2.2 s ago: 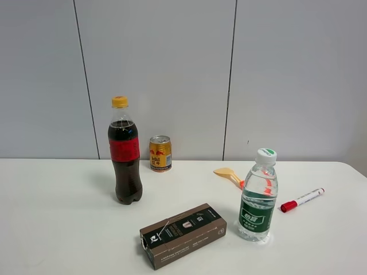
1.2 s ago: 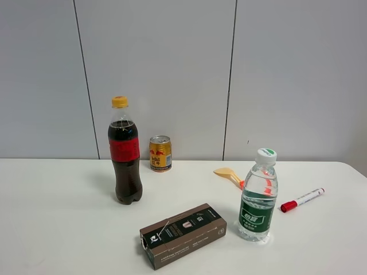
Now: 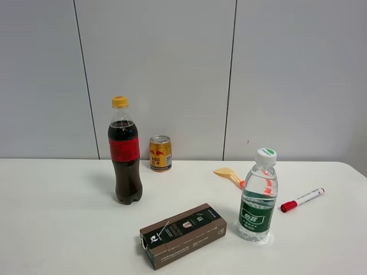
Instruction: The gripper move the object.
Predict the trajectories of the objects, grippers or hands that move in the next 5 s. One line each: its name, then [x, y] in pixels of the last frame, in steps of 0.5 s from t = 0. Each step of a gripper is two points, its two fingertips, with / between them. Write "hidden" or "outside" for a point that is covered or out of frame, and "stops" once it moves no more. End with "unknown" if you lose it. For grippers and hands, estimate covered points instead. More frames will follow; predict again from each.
black robot gripper: outside outside outside [92, 132]/[89, 126] [147, 144]/[137, 137] [202, 156]/[185, 148] [252, 167]/[228, 158] [283, 176]/[252, 167] [288, 192]/[254, 181] [292, 207]/[256, 195] [289, 205]/[254, 194]

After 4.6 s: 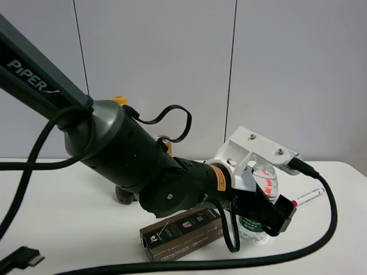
clear water bottle with green label: [259, 196] [259, 196] [258, 196] [258, 196] [257, 195] [260, 139] [228, 89] [147, 124] [75, 144] [64, 163] [78, 186]
black robot gripper: [292, 209]/[256, 197] [288, 204]/[253, 194] [287, 199]/[251, 190] [285, 196]/[251, 187] [280, 195]/[249, 187] [286, 138]/[252, 132] [258, 80]/[221, 79] [181, 118]/[144, 114] [106, 140]/[73, 135] [88, 156]/[60, 151] [101, 177]/[74, 171]

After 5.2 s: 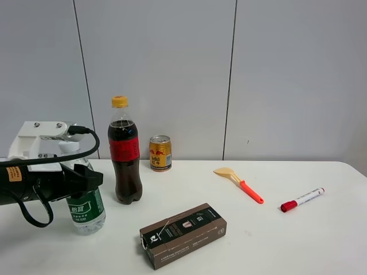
clear water bottle with green label: [81, 188] [87, 190] [90, 191] stops
black robot gripper: [103, 179]/[76, 172] [109, 182]/[82, 175] [115, 187]/[82, 177] [117, 166]/[83, 159] [103, 121]/[72, 118] [47, 76]/[23, 72] outside outside outside outside outside

